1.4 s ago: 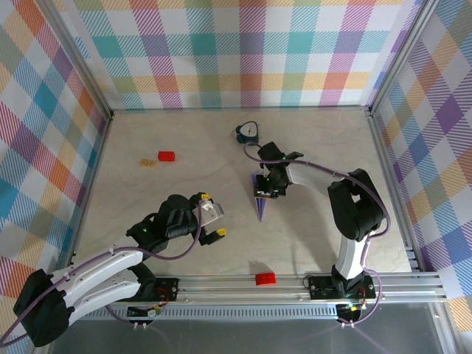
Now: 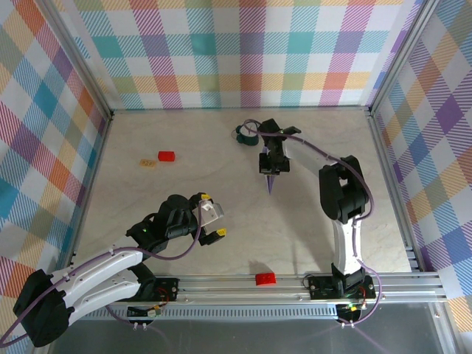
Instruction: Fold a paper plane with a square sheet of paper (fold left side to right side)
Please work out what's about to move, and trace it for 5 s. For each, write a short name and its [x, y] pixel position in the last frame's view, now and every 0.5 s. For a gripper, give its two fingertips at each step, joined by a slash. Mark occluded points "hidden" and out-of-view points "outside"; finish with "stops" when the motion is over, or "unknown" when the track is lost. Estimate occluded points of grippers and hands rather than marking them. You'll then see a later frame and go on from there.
robot's right gripper: [270, 174]/[270, 174] [272, 174]/[272, 174] [270, 175]/[274, 175] [268, 175]/[279, 175] [266, 179]/[276, 179] [265, 179]/[275, 178] [266, 175]/[277, 174] [294, 175]/[316, 177] [323, 184]/[349, 189] [321, 180]/[346, 182] [315, 173]/[340, 174]

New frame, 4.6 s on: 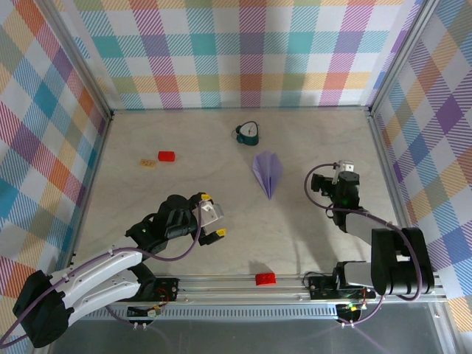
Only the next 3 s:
robot's left gripper: [212, 201]/[223, 227] [212, 201]/[223, 227] [212, 201]/[223, 227] [197, 187]/[217, 208] [162, 177]/[190, 184] [147, 174]/[174, 175] [156, 176]/[182, 179]

